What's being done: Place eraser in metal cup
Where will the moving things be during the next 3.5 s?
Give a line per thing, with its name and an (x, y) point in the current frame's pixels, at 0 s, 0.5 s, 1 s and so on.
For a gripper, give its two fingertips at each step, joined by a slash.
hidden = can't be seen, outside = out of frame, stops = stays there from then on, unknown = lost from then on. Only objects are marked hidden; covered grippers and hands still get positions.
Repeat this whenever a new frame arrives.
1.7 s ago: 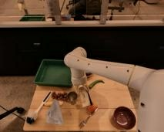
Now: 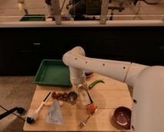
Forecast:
whiteboard eraser: (85, 97) (80, 96) (76, 96) (74, 95) (73, 95) (73, 96) stops
robot's right gripper: (81, 92)/(79, 93) (75, 92)/(74, 92) (72, 91)/(70, 92) (70, 91)/(68, 91) (69, 91)/(67, 91) (69, 91)/(68, 91) (74, 90)/(63, 93) (78, 90)/(61, 93)

